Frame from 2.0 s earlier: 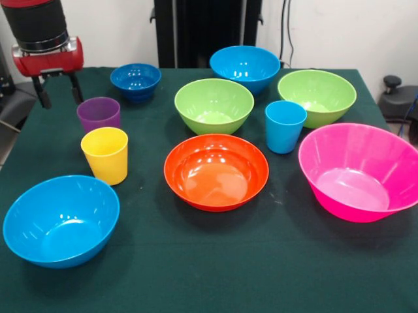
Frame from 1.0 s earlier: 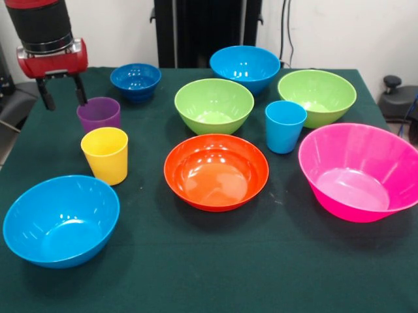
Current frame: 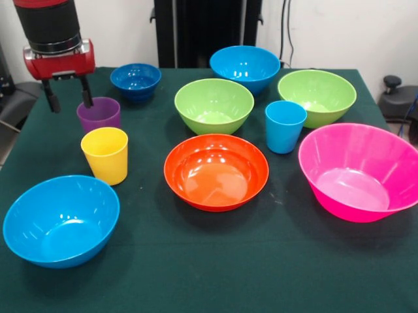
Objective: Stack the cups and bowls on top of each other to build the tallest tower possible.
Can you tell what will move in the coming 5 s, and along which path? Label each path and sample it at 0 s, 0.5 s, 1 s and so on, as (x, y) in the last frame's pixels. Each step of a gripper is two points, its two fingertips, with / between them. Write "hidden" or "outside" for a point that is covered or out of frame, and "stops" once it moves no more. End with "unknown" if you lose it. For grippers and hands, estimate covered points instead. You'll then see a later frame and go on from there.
gripper: (87, 109)/(64, 113) (85, 111)/(61, 114) (85, 112)/(62, 115) (87, 113)/(64, 115) (100, 117)/(77, 120) (109, 117)/(86, 120) (106, 116)/(84, 119) (106, 116)/(83, 119) (105, 116)/(83, 119) (104, 115)/(81, 118) (102, 114)/(80, 117)

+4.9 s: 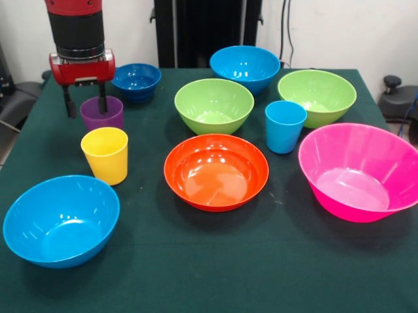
gripper: (103, 114)/(80, 117) (102, 114)/(79, 116) (100, 113)/(77, 115) (98, 111)/(76, 114) (97, 111)/(75, 113) (97, 111)/(75, 113) (99, 113)/(77, 115) (100, 115)/(78, 117) (96, 112)/(74, 114) (96, 111)/(74, 113) (89, 111)/(85, 112)

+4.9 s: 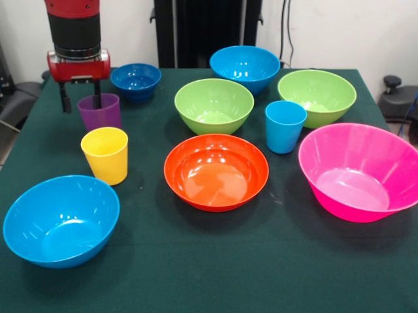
purple cup: (101, 117) (107, 113) (106, 113) (106, 113) (106, 113) (106, 113) (107, 113) (109, 113) (111, 114) (115, 115) (120, 116)
gripper: (96, 111)/(77, 113) (90, 111)/(89, 111) (89, 110)/(89, 110) (90, 109)/(89, 110) (91, 106)/(91, 106) (90, 105)/(90, 105) (90, 104)/(90, 104) (93, 105)/(93, 105) (95, 105)/(95, 105) (99, 106)/(99, 106) (103, 107)/(103, 107)

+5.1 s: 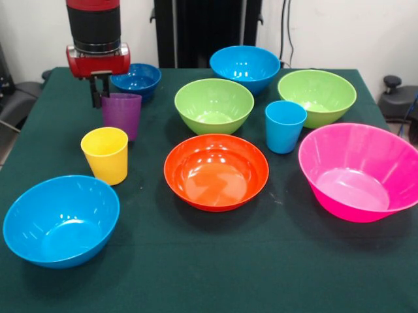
purple cup: (121, 117) (124, 117) (125, 117) (128, 118) (130, 119) (129, 119) (126, 121) (126, 122) (134, 125) (136, 127) (133, 128)
gripper: (106, 108)/(106, 108) (108, 108)/(108, 108) (109, 109)/(109, 109) (112, 109)/(112, 109) (114, 110)/(114, 110) (113, 110)/(113, 110) (110, 111)/(110, 111) (109, 113)/(109, 113) (117, 115)/(117, 115) (119, 117)/(119, 117) (116, 119)/(116, 119)

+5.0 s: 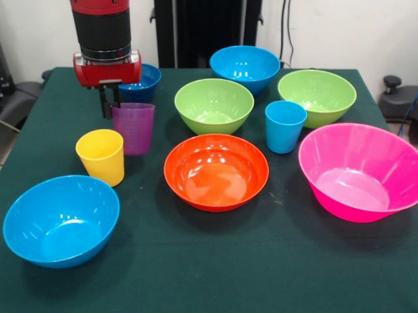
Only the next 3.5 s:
purple cup: (133, 128) (133, 128) (137, 138) (138, 142) stops
gripper: (116, 119)/(116, 119) (116, 119)/(116, 119) (128, 118)/(104, 120) (128, 118)/(104, 120) (128, 118)/(104, 120) (122, 111)/(97, 112) (121, 103)/(95, 104) (123, 101)/(97, 102)

